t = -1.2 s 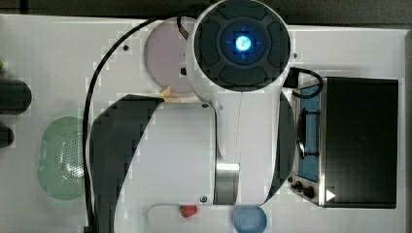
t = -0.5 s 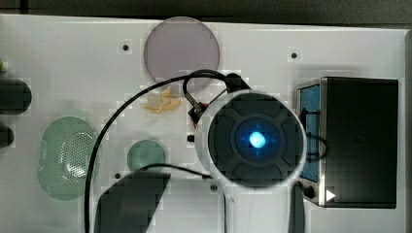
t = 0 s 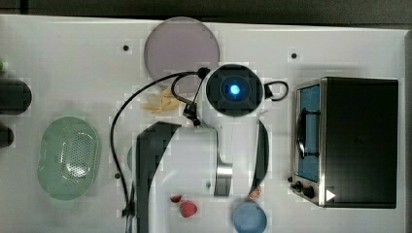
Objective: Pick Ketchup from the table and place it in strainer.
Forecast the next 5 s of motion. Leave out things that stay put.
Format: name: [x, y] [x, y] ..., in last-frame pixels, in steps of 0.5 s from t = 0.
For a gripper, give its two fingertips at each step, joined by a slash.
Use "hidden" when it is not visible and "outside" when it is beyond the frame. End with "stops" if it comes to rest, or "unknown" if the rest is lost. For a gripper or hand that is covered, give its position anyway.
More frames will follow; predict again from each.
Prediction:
red ketchup bottle: hidden [201, 131] [201, 131] hidden hidden hidden [151, 137] [103, 150] [92, 154] [82, 158] [79, 159]
gripper: [232, 130]/[198, 117] [227, 125]/[197, 125] [221, 125]/[194, 127] [217, 130]/[195, 133] [214, 127]/[196, 129] [211, 132]/[187, 135] [158, 115]/[131, 118] [97, 146]/[73, 147] [62, 158]/[39, 157] [75, 164]/[45, 160] [87, 152]/[55, 145]

